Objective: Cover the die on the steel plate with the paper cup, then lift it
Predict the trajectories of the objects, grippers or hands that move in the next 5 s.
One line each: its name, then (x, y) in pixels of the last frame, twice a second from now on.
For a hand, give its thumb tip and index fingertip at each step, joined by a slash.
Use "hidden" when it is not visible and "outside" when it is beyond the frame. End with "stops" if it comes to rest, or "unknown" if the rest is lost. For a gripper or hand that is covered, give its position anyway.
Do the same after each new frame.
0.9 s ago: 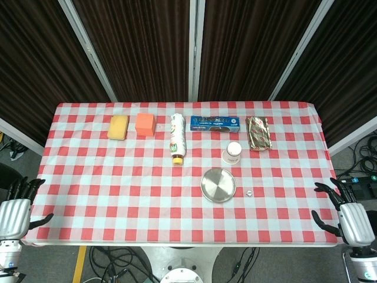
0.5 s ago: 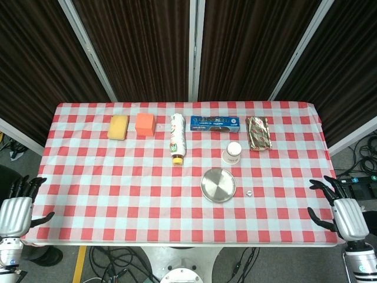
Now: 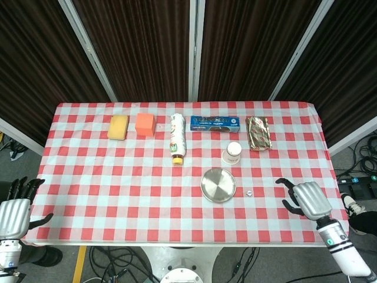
small white die: (249, 193) (249, 193) (248, 192) (239, 189) (218, 187) (215, 185) (215, 185) (215, 185) (215, 185) hidden hidden
white paper cup: (232, 153) (232, 153) (232, 153) (232, 153) (232, 153) (232, 153) (232, 153) (230, 153) (223, 161) (217, 178) (215, 183)
right robot hand: (283, 200)/(276, 182) (257, 198)/(249, 186) (251, 197)/(245, 188) (240, 192)/(236, 187) (222, 188)/(217, 177) (229, 177)/(222, 146) (232, 166)/(231, 143) (231, 159)/(232, 141) (224, 166)/(220, 150) (218, 185)/(211, 170) (217, 190)/(209, 176)

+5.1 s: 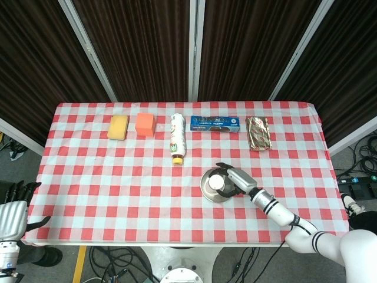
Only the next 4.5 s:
white paper cup: (215, 184) (217, 179) (216, 181) (215, 184) (214, 182) (211, 182) (210, 183) (210, 190) (212, 184) (220, 163)
round steel plate: (217, 185) (216, 187) (216, 187) (213, 187) (211, 185) (210, 190) (211, 191) (209, 194) (209, 191) (210, 190)
right robot hand: (217, 190)/(209, 176) (219, 185)/(212, 171) (218, 186)/(211, 172) (217, 190)/(209, 176) (216, 188)/(208, 175) (213, 188)/(205, 175) (212, 189)/(204, 176) (212, 197)/(203, 184) (214, 190)/(206, 177) (222, 169)/(216, 154)

